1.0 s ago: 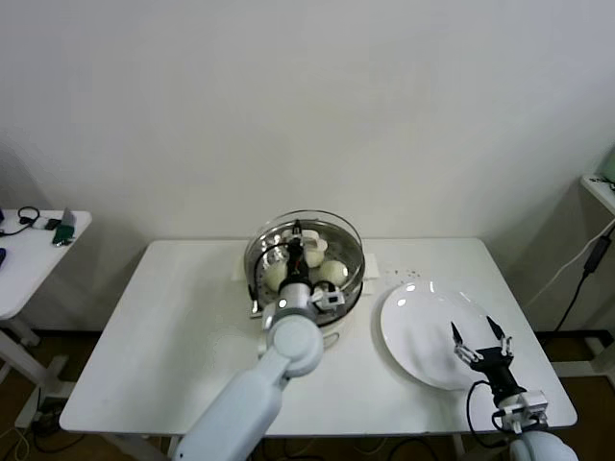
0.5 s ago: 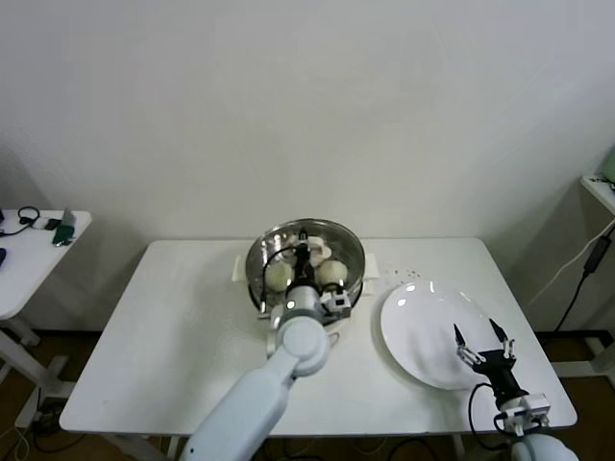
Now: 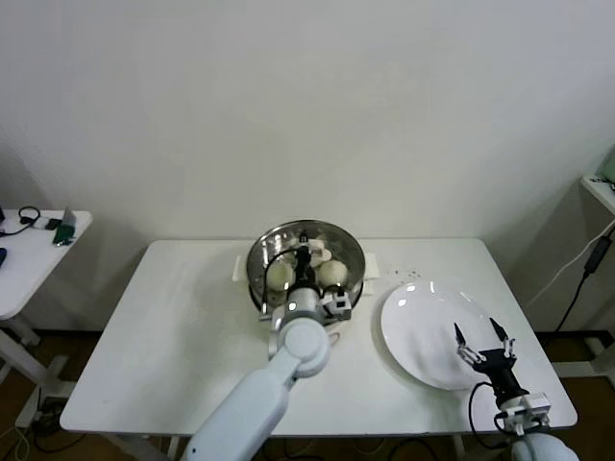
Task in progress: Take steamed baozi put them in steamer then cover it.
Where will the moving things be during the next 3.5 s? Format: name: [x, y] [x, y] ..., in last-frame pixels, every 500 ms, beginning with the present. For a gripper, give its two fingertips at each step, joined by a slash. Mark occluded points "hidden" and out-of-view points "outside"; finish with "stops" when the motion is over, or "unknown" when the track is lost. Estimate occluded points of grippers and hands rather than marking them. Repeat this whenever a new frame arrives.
robot's left gripper: [305, 231]/[306, 234] [305, 231]/[305, 234] [301, 229]/[301, 235] [295, 223]/[298, 245] [279, 223]/[290, 251] [211, 243]/[239, 268] [151, 286]/[194, 295] [135, 316]/[180, 316]
robot's right gripper: [492, 318]/[455, 322] [497, 320]/[460, 324] [501, 320]/[464, 324] [501, 318]/[464, 322] [506, 316]/[469, 319] [503, 313]/[466, 316] [491, 314]/[454, 318] [482, 313]/[446, 319]

